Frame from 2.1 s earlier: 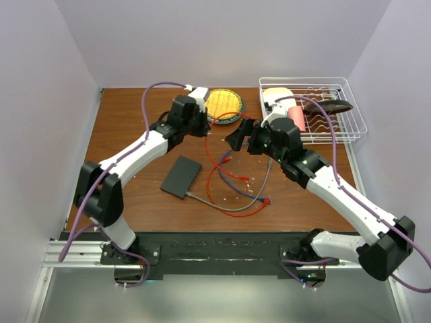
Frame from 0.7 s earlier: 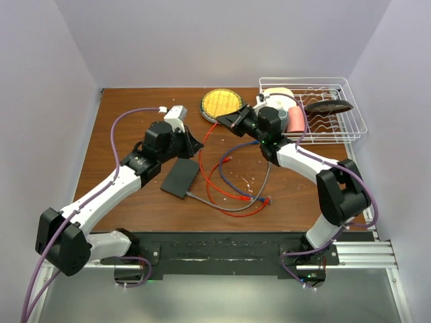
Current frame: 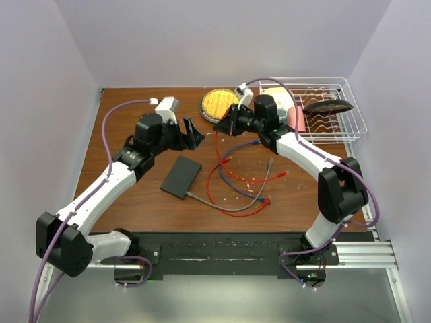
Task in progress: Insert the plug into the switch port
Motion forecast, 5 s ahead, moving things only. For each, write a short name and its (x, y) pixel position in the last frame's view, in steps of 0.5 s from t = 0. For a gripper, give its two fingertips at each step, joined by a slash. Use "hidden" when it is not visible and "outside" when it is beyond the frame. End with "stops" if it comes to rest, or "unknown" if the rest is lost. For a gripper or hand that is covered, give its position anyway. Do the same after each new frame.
red network cable: (228, 171) (241, 186) (240, 188) (239, 188) (218, 169) (219, 174) (218, 168) (218, 167) (222, 167) (224, 168) (223, 171)
robot's left gripper: (186, 135)/(203, 136) (198, 118)/(210, 121) (219, 123)/(225, 131) (229, 133)/(230, 134) (210, 123)/(210, 123) (203, 126)/(204, 126) (203, 126)/(203, 126) (195, 128)/(210, 124) (195, 125)/(207, 122) (205, 125)/(207, 125) (201, 126)/(201, 126)
robot's right gripper: (215, 128)/(215, 128) (217, 151)/(218, 151) (217, 155)/(217, 155) (217, 158)/(217, 158) (215, 153)/(225, 144) (204, 143)/(214, 136) (204, 135)/(206, 134) (206, 136)/(206, 136) (211, 138)/(211, 138) (210, 142)/(210, 142) (206, 147)/(217, 140)

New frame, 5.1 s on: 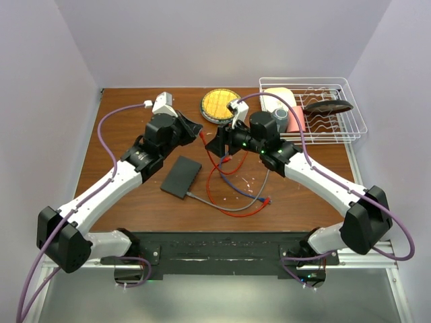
red network cable: (223, 172) (223, 172) (222, 170) (221, 172) (226, 174) (236, 179) (242, 188) (244, 192) stops
robot's left gripper: (199, 126)/(200, 125) (198, 125)/(199, 125) (198, 125)/(198, 125) (197, 126)/(197, 126) (190, 129)/(205, 124) (167, 126)/(185, 119) (164, 157)/(182, 152) (165, 172)/(182, 168) (167, 174)/(183, 170) stops
robot's right gripper: (206, 146)/(216, 140) (202, 142)/(211, 138) (200, 138)/(205, 136) (199, 138)/(201, 137) (201, 139)/(201, 139) (211, 151)/(211, 151) (206, 171)/(206, 170) (202, 185)/(202, 185) (201, 192)/(202, 191) stops

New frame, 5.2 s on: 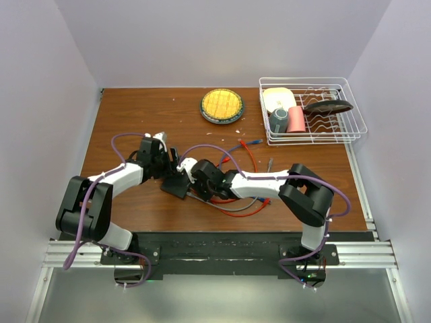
robot's left gripper: (169, 173)/(184, 170) (169, 173)/(184, 169) (170, 172)/(184, 169) (170, 172)/(184, 169) (171, 171)/(184, 168) (172, 170)/(185, 167) (173, 169)/(185, 167) (174, 169)/(185, 168) (175, 170)/(186, 169) stops

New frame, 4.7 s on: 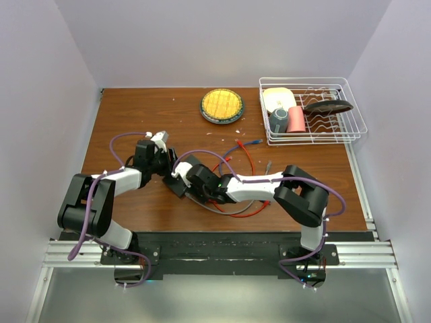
red network cable: (243, 192) (243, 192) (245, 194) (245, 194) (245, 191) (241, 184) (239, 183) (240, 181) (241, 179) stops
gray network cable: (240, 211) (240, 211) (242, 213) (242, 213) (245, 208) (246, 202) stops
robot's left gripper: (177, 169)/(186, 168) (178, 169)/(186, 169) (183, 168)/(191, 168) (179, 169)/(187, 168) (169, 178)/(178, 175) (163, 185)/(182, 180) (171, 163)/(190, 161) (196, 151)/(213, 152) (211, 159)/(223, 160) (220, 163)/(225, 164) (218, 159)/(218, 159)
robot's right gripper: (197, 192)/(197, 192) (197, 191)/(197, 191) (198, 191)/(198, 191) (198, 191)/(198, 191) (196, 191)/(197, 190) (188, 187)/(199, 174) (199, 164)/(220, 150) (233, 143)/(256, 138) (248, 144)/(267, 145) (250, 146)/(268, 148) (251, 148)/(268, 150)

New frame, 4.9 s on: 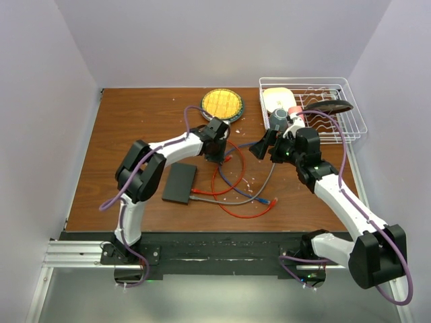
red network cable: (241, 179) (242, 170) (240, 172) stops
blue network cable: (222, 174) (195, 138) (194, 137) (196, 142) (205, 155) (215, 162) (215, 162) (215, 162) (214, 162) (214, 161) (219, 161)
robot's left gripper: (220, 161)/(220, 161) (194, 129)/(194, 129) (182, 97)/(182, 97) (194, 143)/(194, 143) (208, 142)/(208, 142) (207, 136)/(225, 143) (197, 154)/(216, 160) (190, 170)/(209, 176) (192, 168)/(211, 175) (202, 172)/(218, 183) (205, 172)/(218, 185)
robot's right gripper: (251, 148)/(268, 150) (251, 148)/(268, 150) (250, 141)/(266, 141) (241, 129)/(251, 129) (236, 145)/(249, 145) (240, 158)/(254, 156) (230, 178)/(245, 173) (227, 192)/(238, 188) (226, 196)/(226, 196) (214, 188)/(214, 188) (220, 186)/(220, 186)

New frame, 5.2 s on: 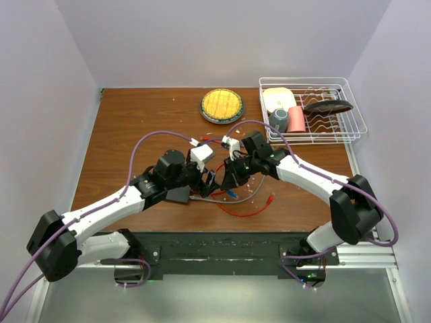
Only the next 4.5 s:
blue network cable: (221, 161) (224, 170) (222, 176) (214, 182) (218, 182) (227, 181) (230, 182) (237, 186) (248, 201) (255, 206)
robot's left gripper: (208, 171)/(220, 185) (217, 181)/(224, 191) (223, 185)/(223, 185) (223, 177)/(223, 177) (230, 171)/(230, 171) (235, 170)/(235, 170) (234, 168)/(235, 173) (209, 145)/(225, 160) (192, 144)/(213, 150) (201, 156)/(216, 159)
robot's right gripper: (222, 188)/(222, 188) (226, 189)/(226, 189) (225, 183)/(232, 178) (234, 158)/(249, 146) (229, 162)/(234, 148) (230, 162)/(230, 154) (229, 158)/(229, 158) (243, 141)/(243, 141) (222, 181)/(222, 181) (221, 179)/(221, 178)

